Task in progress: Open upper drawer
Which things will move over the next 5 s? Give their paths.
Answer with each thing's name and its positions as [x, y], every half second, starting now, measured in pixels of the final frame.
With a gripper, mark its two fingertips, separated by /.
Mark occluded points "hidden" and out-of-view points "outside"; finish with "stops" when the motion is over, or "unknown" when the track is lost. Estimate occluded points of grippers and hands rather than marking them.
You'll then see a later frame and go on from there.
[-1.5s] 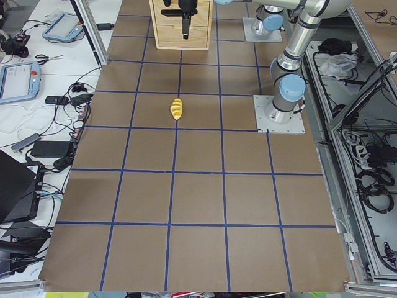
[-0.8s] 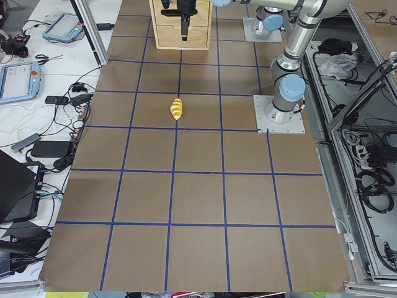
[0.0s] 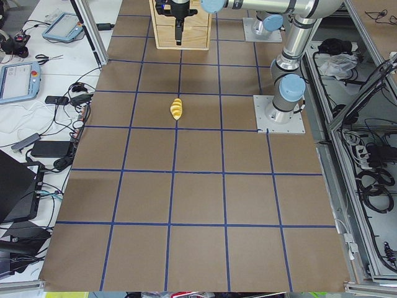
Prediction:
robot's left gripper: [180, 46]/[182, 32] [177, 45]/[178, 31] [174, 34]/[172, 18] [177, 23]/[175, 7] [183, 21]/[181, 5] [182, 24]/[180, 8] [182, 25]/[180, 10] [182, 28]/[180, 13] [181, 31]/[179, 16] [180, 32]/[178, 18] [179, 34]/[179, 21]

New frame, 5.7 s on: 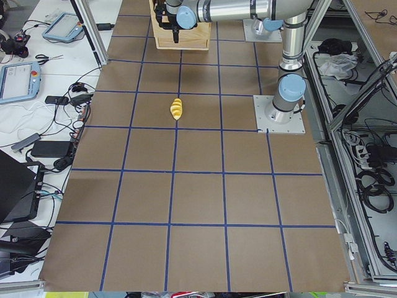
wooden drawer with black handle: [181, 16] [180, 19] [180, 23] [180, 26] stops
robot's left gripper: [178, 42]/[178, 29] [177, 46]/[176, 32] [176, 49]/[175, 36] [174, 54]/[174, 40] [174, 54]/[174, 40] [175, 54]/[176, 40] [177, 53]/[179, 39] [181, 45]/[184, 32] [187, 50]/[189, 36] stops

